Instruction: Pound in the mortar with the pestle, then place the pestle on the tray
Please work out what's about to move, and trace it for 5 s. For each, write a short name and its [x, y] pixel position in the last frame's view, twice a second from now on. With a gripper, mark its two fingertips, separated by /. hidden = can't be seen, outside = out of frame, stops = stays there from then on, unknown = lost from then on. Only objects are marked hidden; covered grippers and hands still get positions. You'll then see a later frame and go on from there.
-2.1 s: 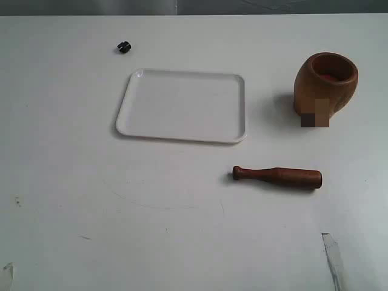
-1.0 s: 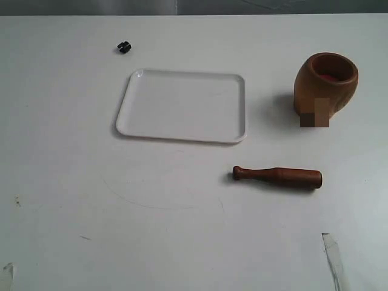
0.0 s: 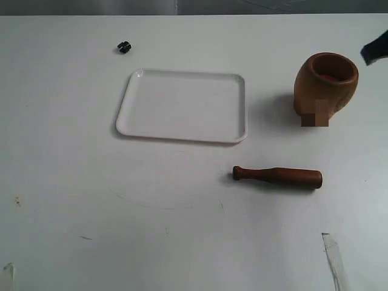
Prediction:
brown wooden pestle: [278, 177] [278, 177] [278, 177] [278, 177] [278, 177] [278, 177] [273, 157] [296, 86] [340, 26] [341, 34] [342, 42]
robot's right gripper: outside [260, 108]/[260, 108] [260, 173]/[269, 128] [252, 175]/[260, 133] [259, 191]/[262, 155] [259, 194]/[262, 161] [257, 181]/[258, 167] [243, 61]/[252, 44] outside [348, 3]/[366, 3] [334, 20]/[352, 19]

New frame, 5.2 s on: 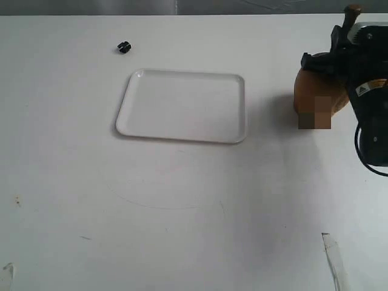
brown wooden pestle: [342, 45] [344, 46] [342, 49] [359, 11] [332, 46] [360, 5] [353, 13] [339, 35] [350, 22] [353, 18] [324, 40]
robot's right gripper: [337, 33]/[353, 33] outside [336, 41]/[353, 40] outside [325, 37]/[341, 35] outside outside [332, 19]/[350, 16] [330, 7]/[348, 4] [340, 0]/outside [320, 36]/[336, 34]

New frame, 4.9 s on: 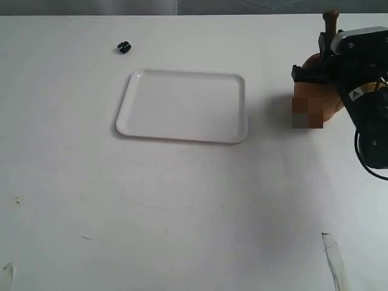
brown wooden pestle: [330, 46] [303, 17] [235, 40] [203, 78] [193, 99] [189, 104] stops
robot's right gripper: [321, 39]/[338, 36] outside [209, 29]/[222, 20] [174, 69]/[184, 64] [176, 88]/[186, 82] [178, 70]/[190, 64] [234, 24]/[234, 24] outside outside outside outside

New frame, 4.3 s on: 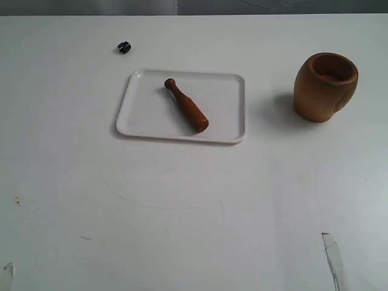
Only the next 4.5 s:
robot's right gripper: outside outside outside outside [376, 180]/[376, 180] outside stops

